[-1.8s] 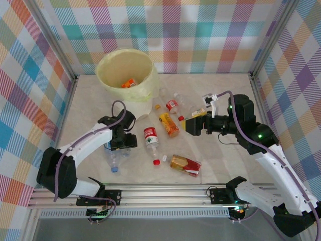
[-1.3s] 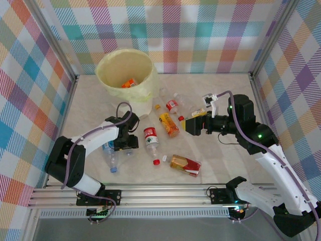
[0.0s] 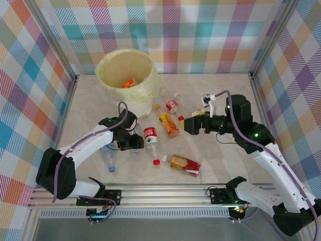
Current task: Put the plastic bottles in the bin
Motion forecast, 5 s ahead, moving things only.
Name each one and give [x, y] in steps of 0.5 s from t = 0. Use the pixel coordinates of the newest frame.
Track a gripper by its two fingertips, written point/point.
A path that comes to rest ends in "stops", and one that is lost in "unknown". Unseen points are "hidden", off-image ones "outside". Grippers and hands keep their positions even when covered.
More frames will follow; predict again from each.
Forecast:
clear bottle with white cap: [135, 139] [154, 116] [163, 90] [144, 68] [128, 64] hidden hidden [119, 88] [119, 88] hidden hidden
robot's left gripper: [133, 148]/[142, 148] [150, 136]/[158, 138] [158, 107]/[165, 110] [138, 82]/[148, 83] [123, 75]/[133, 75] [119, 81]/[129, 81] [119, 85]/[131, 84] [115, 76]/[130, 74] [115, 84]/[132, 83] [127, 108]/[141, 108] [138, 121]/[150, 121]
robot's right gripper: [181, 122]/[191, 117] [180, 121]/[189, 115] [179, 119]/[188, 114] [180, 120]/[189, 114] [180, 120]/[189, 115] [180, 121]/[190, 116] [181, 123]/[190, 118] [181, 123]/[191, 118] [185, 123]/[200, 122] [196, 127]/[214, 131] [209, 121]/[220, 131]

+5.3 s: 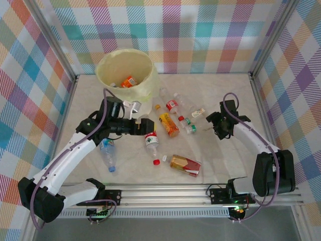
clear bottle with green neck band: [201, 126] [201, 125] [202, 126] [204, 122] [197, 122] [187, 126] [181, 130] [180, 130] [179, 129] [167, 115] [153, 97]
robot's left gripper: [144, 127]/[156, 129] [150, 133]/[163, 137] [151, 135]/[164, 140] [153, 138]/[167, 144] [163, 134]/[175, 139] [170, 130]/[181, 135] [176, 128]/[186, 134] [179, 130]/[186, 133] [179, 129]/[185, 132] [167, 121]/[175, 124] [150, 98]/[160, 98]
robot's right gripper: [211, 120]/[219, 131] [210, 115]/[216, 127] [209, 119]/[214, 130] [211, 114]/[216, 124] [204, 106]/[212, 113] [183, 111]/[192, 114] [178, 115]/[186, 119] [177, 115]/[184, 119] [178, 112]/[190, 116] [185, 116]/[196, 112] [196, 114]/[212, 103]

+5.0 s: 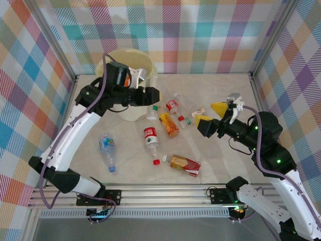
clear bottle with green neck band: [153, 97] [136, 77] [130, 68] [126, 68] [123, 73] hidden hidden hidden hidden hidden hidden
robot's left gripper: [150, 98]/[159, 98] [132, 79]/[142, 77] [126, 69]/[136, 67] [122, 68]/[132, 67] [118, 74]/[129, 74] [115, 80]/[128, 80] [114, 79]/[131, 78] [115, 71]/[133, 69] [137, 99]/[149, 102] [148, 124]/[158, 130] [150, 125]/[159, 132]
robot's right gripper: [196, 114]/[212, 103] [196, 119]/[210, 105] [197, 115]/[213, 105] [196, 113]/[212, 106] [196, 113]/[212, 106] [196, 112]/[212, 108] [193, 116]/[208, 112] [194, 117]/[209, 117] [195, 115]/[212, 120] [202, 107]/[216, 118] [201, 107]/[212, 120]

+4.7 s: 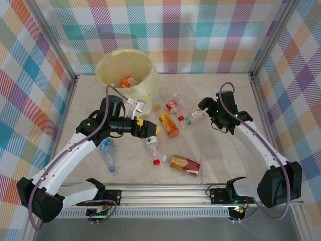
clear bottle with green neck band and cream label: [195, 116] [195, 116] [195, 115] [195, 114] [197, 114] [203, 112] [203, 116] [198, 124] [195, 128] [195, 128] [184, 120]
robot's left gripper: [149, 124]/[159, 130] [149, 125]/[158, 133] [145, 123]/[155, 133] [138, 121]/[150, 129] [138, 121]/[151, 129] [144, 124]/[156, 132] [160, 128]/[172, 134] [179, 129]/[190, 135] [191, 135]/[198, 140] [194, 137]/[198, 139] [189, 134]/[193, 136]
robot's right gripper: [204, 104]/[216, 117] [200, 109]/[210, 121] [200, 109]/[207, 120] [198, 107]/[205, 118] [199, 109]/[205, 117] [206, 102]/[214, 108] [202, 103]/[211, 107] [194, 114]/[203, 117] [193, 113]/[202, 117] [193, 114]/[203, 118] [193, 110]/[205, 116]

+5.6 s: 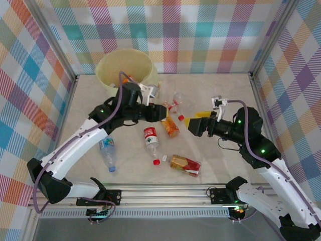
clear bottle with green neck band and cream label: [164, 104] [154, 93] [144, 81] [134, 70] [136, 74] [137, 79] [138, 83] stops
robot's left gripper: [161, 110]/[167, 112] [145, 88]/[152, 89] [134, 73]/[141, 73] [132, 79]/[140, 80] [131, 81]/[141, 82] [122, 74]/[137, 76] [126, 108]/[141, 113] [138, 124]/[148, 129] [141, 128]/[151, 133] [141, 128]/[151, 133] [143, 130]/[153, 135]
robot's right gripper: [186, 118]/[196, 113] [189, 115]/[201, 104] [189, 110]/[203, 100] [193, 110]/[208, 100] [194, 112]/[209, 103] [189, 116]/[206, 111] [185, 125]/[199, 122] [179, 152]/[195, 144] [179, 163]/[194, 152] [178, 169]/[191, 157] [181, 173]/[194, 163]

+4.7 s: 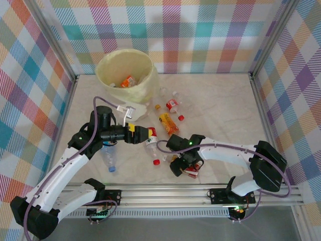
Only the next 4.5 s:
bottle with red and gold label: [183, 165] [184, 165] [185, 165] [182, 152] [179, 146] [176, 143] [173, 138] [169, 130] [153, 104] [138, 77]
robot's left gripper: [142, 129]/[152, 134] [143, 130]/[153, 136] [146, 131]/[155, 137] [154, 132]/[162, 136] [167, 139]/[178, 140] [172, 140]/[181, 140] [173, 139]/[180, 139] [165, 127]/[173, 127] [151, 100]/[161, 100] [131, 70]/[144, 70]
robot's right gripper: [178, 169]/[191, 158] [182, 173]/[194, 164] [183, 170]/[193, 163] [181, 156]/[191, 153] [176, 152]/[185, 150] [174, 150]/[183, 147] [172, 150]/[183, 147] [174, 151]/[186, 144] [179, 129]/[194, 116] [174, 122]/[190, 108]

